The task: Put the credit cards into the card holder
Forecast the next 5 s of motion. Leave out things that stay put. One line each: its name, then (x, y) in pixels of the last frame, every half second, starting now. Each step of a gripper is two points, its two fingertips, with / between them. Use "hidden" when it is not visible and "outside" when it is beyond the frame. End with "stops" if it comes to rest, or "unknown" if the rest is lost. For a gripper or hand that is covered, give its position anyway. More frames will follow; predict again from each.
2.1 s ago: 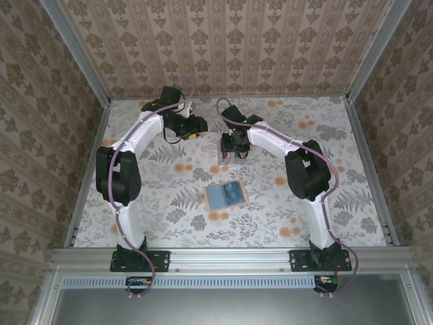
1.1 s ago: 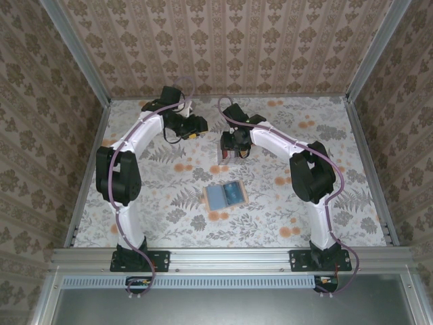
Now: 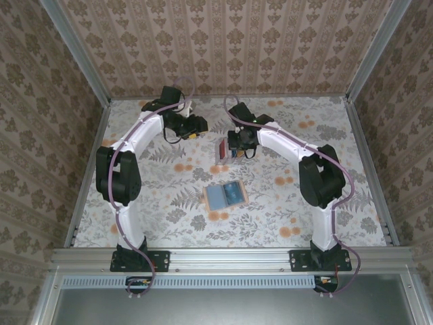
blue credit card: (234, 148) (234, 149) (234, 150) (227, 169) (230, 192) (231, 192) (230, 193) (228, 194) (226, 196) (223, 197) (221, 198)
robot's left gripper: (199, 135)/(207, 131) (199, 135)/(207, 131) (200, 135)/(208, 132) (200, 145)/(209, 142) (199, 178)/(208, 177) (197, 195)/(203, 194) (199, 198)/(202, 198) stops
robot's right gripper: (234, 146)/(235, 146) (240, 145)/(242, 145) (237, 149)/(239, 149) (228, 168)/(230, 168) (235, 191)/(236, 191) (234, 190)/(235, 190) (234, 192)/(234, 192) (230, 192)/(231, 192) (229, 193)/(230, 194) (229, 198)/(230, 198) (222, 199)/(224, 199)

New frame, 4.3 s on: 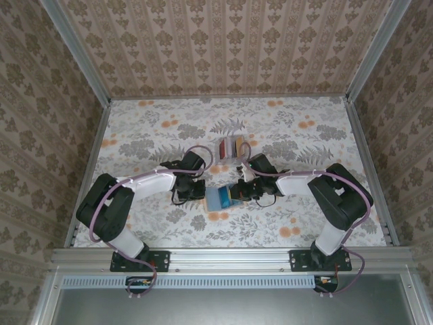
blue credit card: (225, 197) (221, 198) (221, 198) (220, 198) (218, 198) (216, 198) (215, 198) (215, 198) (215, 200) (220, 204) (226, 206)
robot's left gripper: (200, 197)/(200, 197) (200, 197)/(200, 197) (201, 197)/(201, 197) (201, 197)/(202, 197) (201, 196)/(202, 196) (201, 196)/(202, 196) (196, 193)/(203, 192) (201, 177)/(206, 177) (206, 184)/(209, 184) (204, 196)/(206, 196) (211, 204)/(212, 204)
robot's right gripper: (229, 197)/(230, 198) (225, 198)/(226, 198) (225, 198)/(231, 198) (233, 195)/(235, 194) (224, 196)/(226, 196) (223, 196)/(225, 196) (236, 196)/(239, 195) (243, 209)/(246, 209) (245, 202)/(248, 202) (245, 198)/(248, 198) (244, 196)/(246, 196)

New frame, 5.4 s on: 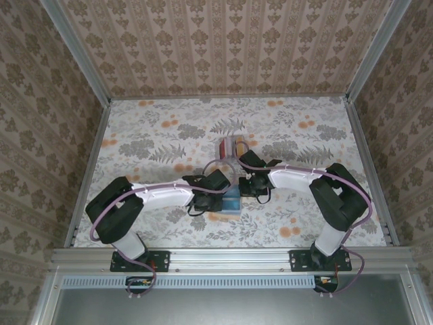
robot's left gripper: (213, 207)/(215, 207) (220, 213)/(221, 213) (228, 216)/(230, 217) (202, 188)/(209, 188) (172, 161)/(179, 158) (182, 125)/(188, 122) (183, 131)/(190, 127) stops
robot's right gripper: (243, 193)/(246, 193) (239, 186)/(242, 186) (230, 185)/(232, 185) (229, 172)/(233, 172) (231, 145)/(239, 145) (228, 139)/(237, 140) (227, 145)/(236, 146) (223, 147)/(232, 149) (222, 147)/(231, 148) (224, 146)/(230, 147) (231, 148)/(233, 148)

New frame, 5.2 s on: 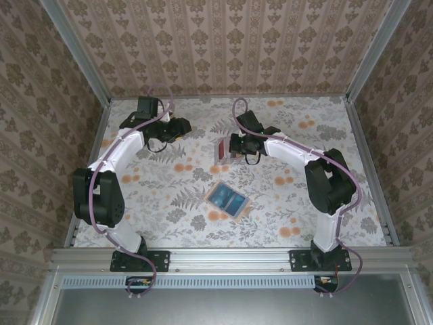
robot's right gripper: (233, 147)/(234, 147) (228, 147)/(236, 148) (224, 146)/(232, 147) (221, 147)/(230, 147) (218, 150)/(227, 150) (218, 149)/(227, 149) (219, 148)/(227, 148) (221, 148)/(226, 148) (220, 149)/(227, 149) (218, 150)/(227, 150) (214, 150)/(223, 150)

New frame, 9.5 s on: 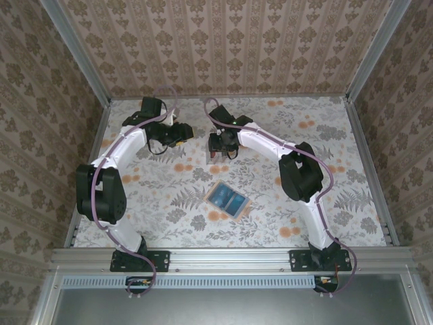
open card holder with clear sleeves: (227, 200) (227, 200) (227, 200) (227, 200) (227, 200) (227, 200) (227, 200) (227, 200) (228, 200) (229, 200) (238, 205)
blue credit card: (235, 205) (235, 205) (235, 205) (235, 205) (235, 205) (235, 205) (235, 205) (235, 205) (236, 205) (236, 206) (246, 209)
blue credit card: hidden (223, 148) (223, 148) (221, 147) (223, 145) (227, 142) (231, 138) (239, 154) (238, 177) (238, 199) (245, 205)
robot's left gripper: (186, 140)/(193, 137) (186, 140)/(193, 137) (186, 141)/(193, 137) (185, 140)/(193, 137) (185, 141)/(193, 138) (185, 142)/(192, 138) (186, 142)/(194, 139) (191, 155)/(198, 152) (203, 175)/(211, 174) (204, 193)/(212, 193) (215, 200)/(223, 200)
robot's right gripper: (213, 148)/(222, 148) (217, 148)/(222, 148) (217, 148)/(222, 148) (212, 148)/(217, 148) (215, 148)/(218, 148) (222, 145)/(223, 145) (232, 138)/(234, 138) (242, 157)/(244, 156) (245, 191)/(246, 191) (243, 200)/(244, 200) (248, 206)/(250, 207)

